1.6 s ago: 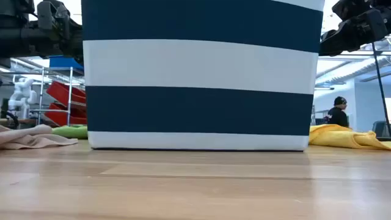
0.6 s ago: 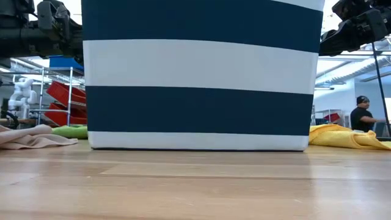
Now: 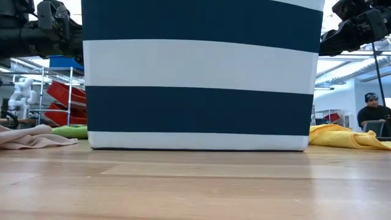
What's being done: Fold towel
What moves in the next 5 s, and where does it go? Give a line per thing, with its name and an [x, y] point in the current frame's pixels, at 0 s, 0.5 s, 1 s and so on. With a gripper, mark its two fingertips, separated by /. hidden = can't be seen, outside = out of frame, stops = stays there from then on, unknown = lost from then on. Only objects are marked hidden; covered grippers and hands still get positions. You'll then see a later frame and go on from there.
robot's right gripper: [310, 53]/[304, 55] [310, 53]/[304, 55] [310, 53]/[304, 55] [310, 53]/[304, 55] [310, 53]/[303, 55] [305, 45]/[299, 48] outside outside outside outside outside

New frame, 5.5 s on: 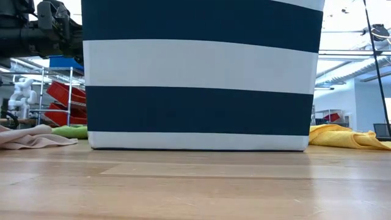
robot's left gripper: [113, 41]/[110, 34] [113, 41]/[110, 34] [113, 42]/[110, 34] [113, 41]/[110, 34] [113, 38]/[109, 27] outside outside outside outside outside outside
robot's right gripper: outside outside outside outside outside outside/[362, 34] [365, 91]/[351, 97] [318, 110]/[317, 105] [318, 124]/[317, 116] [314, 122]/[314, 115] [306, 117]/[307, 109]

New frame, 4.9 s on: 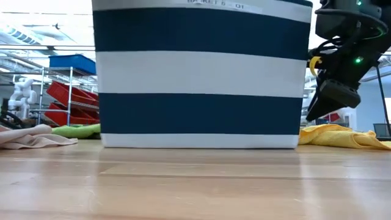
yellow towel: [340, 137] [340, 137] [340, 137] [340, 137] [340, 137] [344, 114] [346, 92] [341, 74] [335, 70] [329, 70] [322, 75]
robot's left gripper: outside outside outside outside outside outside outside outside outside [298, 6]/outside outside
robot's right gripper: [308, 118]/[308, 111] [303, 115]/[305, 106] [325, 109]/[324, 106] [346, 125]/[348, 120] [360, 150]/[359, 143] [344, 116]/[344, 116] [343, 45]/[343, 45] [365, 3]/[364, 4] outside outside outside

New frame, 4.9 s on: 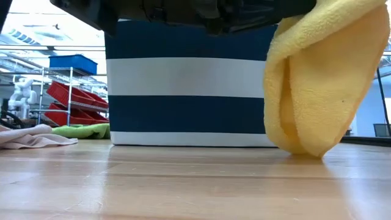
yellow towel: [324, 70] [317, 86] [311, 99] [310, 101] [308, 104] [306, 114] [307, 115] [315, 111] [316, 109] [293, 93] [280, 88]
robot's left gripper: [310, 0]/outside [297, 34]/[297, 34] [281, 57]/[281, 57] [281, 55]/[281, 55] [278, 62]/[278, 62] [273, 66]/[274, 67] [260, 87]/[262, 88] outside [296, 23]/[298, 17] [300, 10]/[302, 4] [293, 32]/[293, 31]
robot's right gripper: outside outside/[376, 48] outside outside/[369, 156] outside/[373, 158] outside [377, 118]/[377, 118] [386, 104]/[386, 104] [382, 99]/[382, 99] [320, 47]/[320, 47] [306, 34]/[306, 34]

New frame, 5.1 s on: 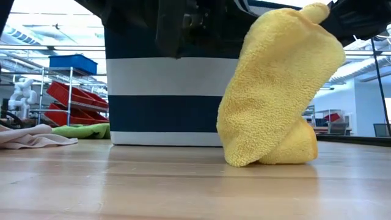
yellow towel: [279, 89] [279, 86] [280, 84] [278, 85] [301, 73] [301, 62] [261, 63] [261, 64] [232, 59] [236, 77] [208, 95]
robot's left gripper: [294, 29]/[293, 31] [292, 32]/[291, 39] [295, 31]/[289, 39] [289, 40]/[289, 40] outside outside outside outside outside outside outside
robot's right gripper: [306, 34]/[306, 34] [312, 32]/[312, 32] [300, 25]/[300, 25] [291, 42]/[291, 42] [351, 17]/[351, 17] outside outside outside outside [374, 16]/[350, 35] outside/[354, 62]

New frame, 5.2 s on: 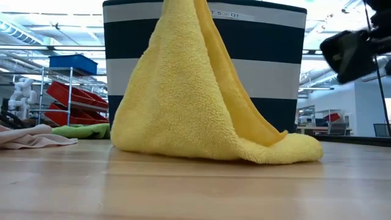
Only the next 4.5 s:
yellow towel: [197, 103] [197, 103] [197, 103] [198, 103] [198, 102] [218, 90] [249, 70] [261, 64] [272, 73] [250, 89]
robot's right gripper: [383, 75]/[338, 83] [325, 99]/[287, 97] [271, 139]/[252, 126] [263, 138]/[261, 137] [262, 139]/[262, 139] [285, 71]/[285, 71] outside outside outside outside

